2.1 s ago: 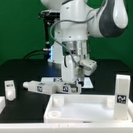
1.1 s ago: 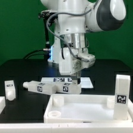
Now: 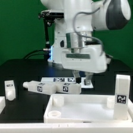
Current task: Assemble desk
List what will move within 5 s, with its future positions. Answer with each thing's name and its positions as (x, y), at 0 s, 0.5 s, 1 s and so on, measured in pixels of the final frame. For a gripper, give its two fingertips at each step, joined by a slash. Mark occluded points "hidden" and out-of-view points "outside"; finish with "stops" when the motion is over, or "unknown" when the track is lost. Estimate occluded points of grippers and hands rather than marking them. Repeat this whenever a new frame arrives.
white square table leg: (65, 87) (65, 87) (65, 87) (65, 87) (65, 87) (65, 87) (66, 87) (76, 87) (90, 86) stops
gripper: (81, 83)/(85, 84) (80, 80)/(99, 80) (74, 83)/(91, 81) (73, 84)/(88, 82) (80, 89)/(90, 84) (70, 91)/(81, 86) (69, 91)/(75, 88) (79, 89)/(86, 88) (86, 88)/(94, 88) (85, 88)/(96, 89) (79, 81)/(97, 81)

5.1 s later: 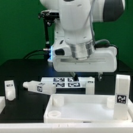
white square table leg: (90, 86) (90, 86) (90, 86) (90, 86) (89, 86) (84, 77) (80, 70) (75, 72) (67, 73) (57, 75) (50, 84)
gripper: (78, 80)/(97, 80) (81, 82)/(100, 83) (82, 82)/(101, 81) (81, 85)/(99, 88) (83, 86)/(96, 88) (81, 79)/(89, 80) (78, 69)/(87, 68) (68, 65)/(79, 64) (62, 63)/(73, 62) (52, 67)/(63, 67) (43, 74)/(55, 74)

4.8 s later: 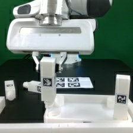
white square table leg: (48, 82) (52, 88) (55, 91) (57, 93) (56, 93) (56, 93) (57, 93) (58, 93) (59, 96) (59, 97) (58, 97)
white square table leg: (122, 98) (122, 98) (122, 97) (121, 96) (121, 96) (121, 96) (123, 95) (125, 95) stops
gripper: (43, 71)/(55, 71) (46, 78)/(59, 78) (50, 81)/(62, 82) (51, 83)/(62, 84) (45, 84)/(71, 85) (48, 83)/(74, 82) (46, 82)/(71, 81) (53, 82)/(63, 82) (56, 84)/(61, 87) (61, 85)/(62, 88) (47, 84)/(64, 86)

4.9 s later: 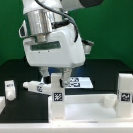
gripper: (48, 84)/(63, 86) (45, 86)/(72, 84) (51, 85)/(64, 85) (57, 84)/(62, 86) (59, 84)/(60, 87) (50, 84)/(68, 86) (46, 88)/(74, 86) (51, 88)/(65, 88) (55, 86)/(61, 88) (59, 86)/(61, 90) (51, 87)/(71, 90)

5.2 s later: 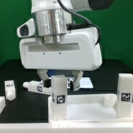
white square table leg: (59, 98) (59, 98) (59, 98) (56, 98) stops
gripper: (49, 87)/(72, 89) (44, 90)/(72, 87) (52, 88)/(64, 88) (55, 87)/(60, 90) (58, 87)/(58, 90) (61, 86)/(56, 90) (67, 76)/(58, 83) (72, 65)/(62, 71) (85, 67)/(82, 75) (87, 70)/(85, 78) (87, 84)/(86, 93)

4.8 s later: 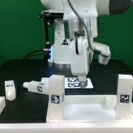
white square table leg: (57, 98) (57, 98) (57, 98) (57, 98) (57, 97) (65, 97) (74, 97) (94, 95) (121, 91) (122, 89) (115, 87)
white square tabletop: (89, 110) (89, 110) (89, 110) (89, 110) (89, 109) (86, 108) (83, 106) (83, 103) (94, 103) (89, 102) (82, 104)
white square table leg: (124, 97) (124, 97) (124, 97) (124, 97) (124, 97) (120, 91) (116, 86) (110, 78) (97, 73) (84, 72) (72, 74)
gripper: (86, 79)/(84, 86) (85, 90)/(83, 100) (86, 91)/(88, 102) (88, 96)/(91, 107) (90, 100)/(90, 102) (82, 98)/(83, 99) (75, 97)/(76, 98) (65, 95)/(67, 96) (65, 98)/(68, 98) (61, 97)/(63, 96) (54, 98)/(55, 98)

